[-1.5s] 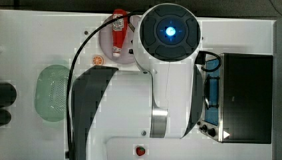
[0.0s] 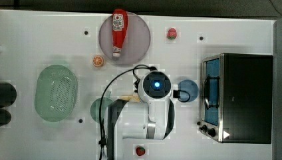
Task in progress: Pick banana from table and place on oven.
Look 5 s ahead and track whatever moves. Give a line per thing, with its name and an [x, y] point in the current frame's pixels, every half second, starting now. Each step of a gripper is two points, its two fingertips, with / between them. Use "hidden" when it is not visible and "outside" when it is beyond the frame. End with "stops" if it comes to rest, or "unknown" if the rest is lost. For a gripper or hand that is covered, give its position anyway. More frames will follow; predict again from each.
peeled yellow banana: [136, 98] [136, 98] [135, 98] [134, 99] [134, 98] [155, 94] [186, 89] hidden hidden hidden hidden
gripper: [155, 105]/[141, 89] [149, 103]/[136, 89] [145, 101]/[133, 89] [140, 99]/[135, 94] [141, 99]/[136, 94] [146, 87]/[139, 80] [184, 84]/[176, 73] [246, 97]/[241, 89] [262, 111]/[253, 101] [267, 103]/[247, 87] [239, 101]/[218, 82]

